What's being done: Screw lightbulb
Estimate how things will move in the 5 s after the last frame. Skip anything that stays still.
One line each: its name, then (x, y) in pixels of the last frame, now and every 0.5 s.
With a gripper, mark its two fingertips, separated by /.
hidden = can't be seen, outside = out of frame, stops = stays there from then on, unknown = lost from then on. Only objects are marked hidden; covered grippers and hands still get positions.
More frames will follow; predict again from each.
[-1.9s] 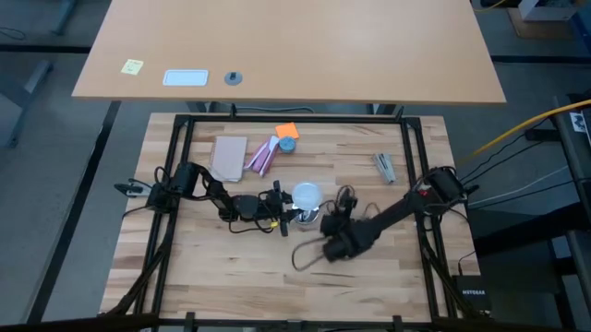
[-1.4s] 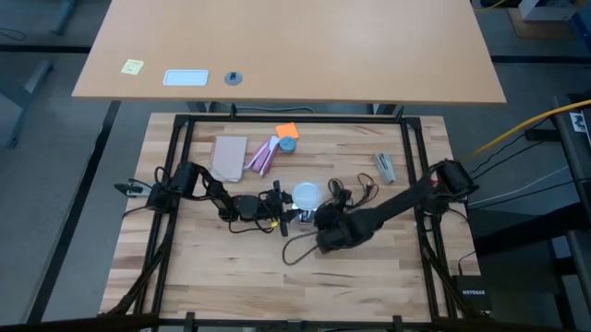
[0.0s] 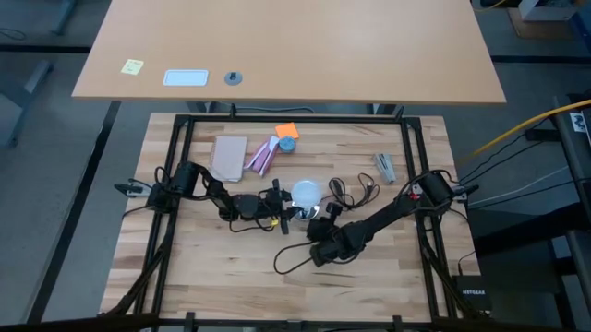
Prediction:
black bundled power cord: (354, 192) (328, 169) (318, 166) (309, 164) (306, 162) (301, 164) (293, 169) stops
robot's right gripper: (313, 217)/(313, 217) (320, 210)/(320, 209) (321, 205)/(321, 205) (306, 230)/(306, 229) (311, 224)/(311, 224) (317, 209)/(317, 209) (321, 206)/(321, 206) (303, 233)/(303, 233) (296, 232)/(296, 231) (305, 226)/(305, 225) (301, 228)/(301, 228)

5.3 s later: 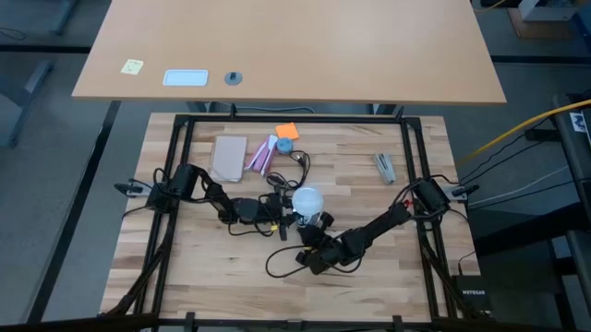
black bundled power cord: (289, 172) (284, 176) (280, 180) (275, 184) (275, 184) (274, 186) (271, 191) stops
robot's left gripper: (306, 208)/(307, 216) (306, 208)/(307, 216) (306, 207)/(307, 215) (306, 210)/(307, 217) (306, 210)/(307, 217) (304, 220)/(304, 227) (302, 228)/(302, 236) (292, 221)/(293, 229) (286, 214)/(287, 222) (287, 200)/(291, 212) (287, 200)/(291, 213)
robot's right gripper: (298, 229)/(298, 229) (302, 227)/(302, 227) (308, 222)/(309, 222) (314, 218)/(314, 218) (314, 222)/(314, 221) (314, 222)/(314, 222) (314, 222)/(314, 222) (314, 224)/(314, 224) (314, 226)/(314, 225) (315, 230)/(315, 230) (331, 228)/(331, 228)

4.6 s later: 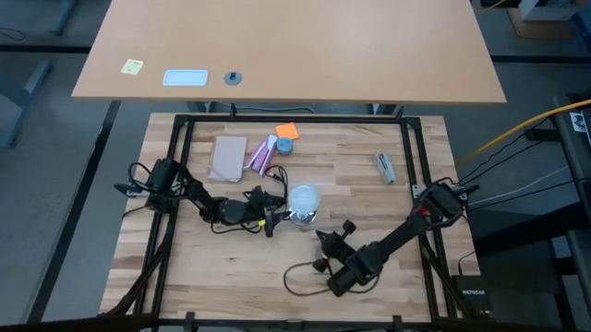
robot's left gripper: (287, 200)/(291, 212) (286, 201)/(291, 213) (290, 202)/(295, 215) (294, 203)/(299, 216) (297, 203)/(301, 217) (303, 202)/(307, 217) (309, 197)/(313, 212) (309, 200)/(313, 212) stops
robot's right gripper: (317, 232)/(317, 231) (333, 228)/(333, 228) (331, 230)/(332, 230) (325, 231)/(326, 231) (324, 233)/(325, 233) (320, 228)/(320, 228) (315, 229)/(315, 229) (313, 229)/(313, 229) (311, 226)/(311, 226) (316, 223)/(316, 223) (320, 218)/(321, 217)

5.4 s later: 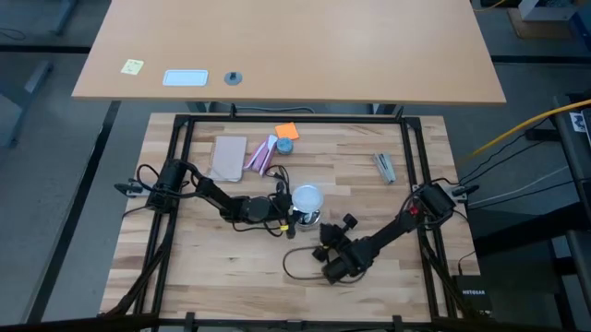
black bundled power cord: (273, 192) (273, 192) (273, 192) (273, 192) (273, 192) (273, 192) (273, 193) (272, 195) (268, 204) (276, 236) (284, 267)
robot's right gripper: (322, 225)/(322, 225) (314, 233)/(315, 233) (312, 227)/(312, 227) (316, 223)/(316, 223) (320, 219)/(320, 218) (315, 232)/(316, 232) (314, 225)/(314, 225) (317, 220)/(317, 220) (319, 212)/(319, 212) (319, 204)/(320, 204) (320, 214)/(320, 214)

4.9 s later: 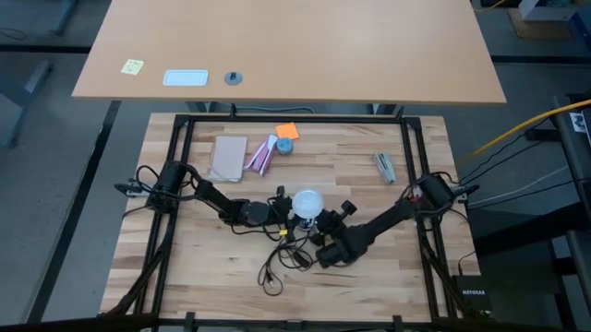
black bundled power cord: (284, 267) (284, 267) (312, 259) (340, 252) (353, 247) stops
robot's right gripper: (321, 209)/(321, 209) (303, 236)/(303, 236) (306, 234)/(306, 234) (318, 227)/(318, 227) (320, 214)/(320, 214) (321, 216)/(321, 216) (319, 220)/(319, 220) stops

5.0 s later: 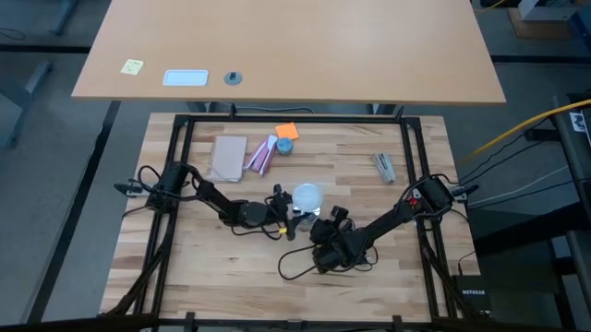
black bundled power cord: (355, 244) (355, 244) (355, 244) (355, 244) (355, 242) (358, 226) (359, 207) (359, 206) (356, 200) (345, 187) (329, 177)
robot's left gripper: (307, 198)/(312, 212) (308, 197)/(312, 210) (309, 199)/(311, 208) (308, 200)/(311, 209) (309, 200)/(312, 209) (309, 203)/(311, 213) (308, 205)/(311, 215) (308, 205)/(310, 214) (307, 207)/(310, 216) stops
robot's right gripper: (318, 221)/(318, 221) (318, 221)/(318, 221) (319, 226)/(319, 226) (316, 233)/(316, 233) (319, 221)/(319, 221) (318, 204)/(318, 204) (319, 212)/(319, 212) (311, 239)/(311, 239) (320, 222)/(320, 221) (320, 207)/(320, 207) (322, 217)/(322, 217)

